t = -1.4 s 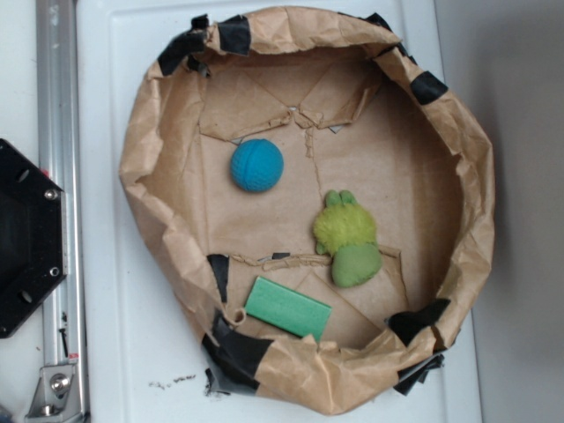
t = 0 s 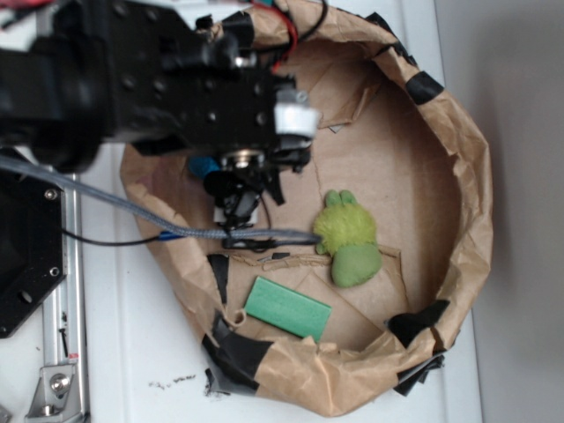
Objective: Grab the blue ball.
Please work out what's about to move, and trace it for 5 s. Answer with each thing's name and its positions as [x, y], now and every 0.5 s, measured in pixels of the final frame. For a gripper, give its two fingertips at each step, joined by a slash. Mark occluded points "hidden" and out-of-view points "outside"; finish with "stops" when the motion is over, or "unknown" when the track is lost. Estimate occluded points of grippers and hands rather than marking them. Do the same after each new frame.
blue ball: [213, 160] [210, 162] [223, 167] [260, 176] [261, 178] [246, 180] [231, 182] [220, 184] [217, 181] [209, 172] [207, 170]
robot's right gripper: [245, 110]/[245, 188] [278, 149]/[265, 204] [258, 167]/[249, 195] [257, 147]/[247, 181] [242, 89]/[223, 169] [234, 92]/[216, 171] [255, 121]/[234, 194] [263, 132]/[244, 201] [252, 122]/[233, 188] [227, 126]/[214, 172] [225, 133]/[215, 168]

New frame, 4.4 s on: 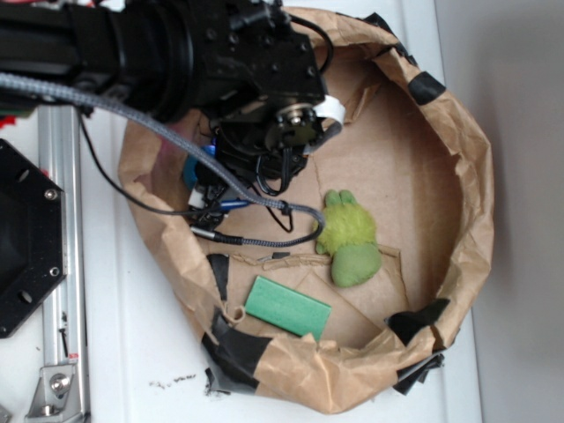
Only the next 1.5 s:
blue ball: [209, 173] [207, 171] [229, 168] [250, 167]
robot's right gripper: [229, 123]/[216, 174] [225, 132]/[215, 169] [231, 132]/[222, 166] [291, 119]/[286, 168]

